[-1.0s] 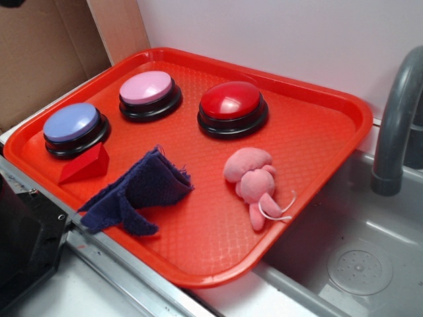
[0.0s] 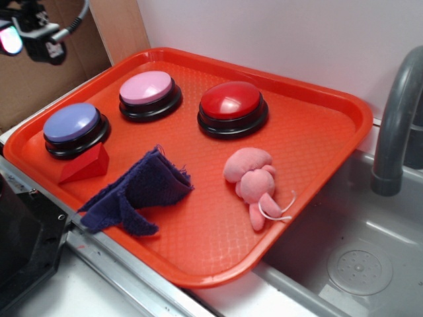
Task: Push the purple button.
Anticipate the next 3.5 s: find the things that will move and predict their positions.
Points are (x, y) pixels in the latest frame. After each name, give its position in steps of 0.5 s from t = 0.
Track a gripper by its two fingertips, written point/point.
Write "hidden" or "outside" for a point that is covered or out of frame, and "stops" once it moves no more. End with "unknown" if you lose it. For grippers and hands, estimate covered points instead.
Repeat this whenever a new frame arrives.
robot's right gripper: (30, 58)/(64, 67) (74, 90)/(103, 105) (77, 109)/(104, 128) (68, 109)/(94, 127) (50, 75)/(77, 92) (44, 71)/(72, 89) (41, 62)/(71, 79) (38, 58)/(67, 73)

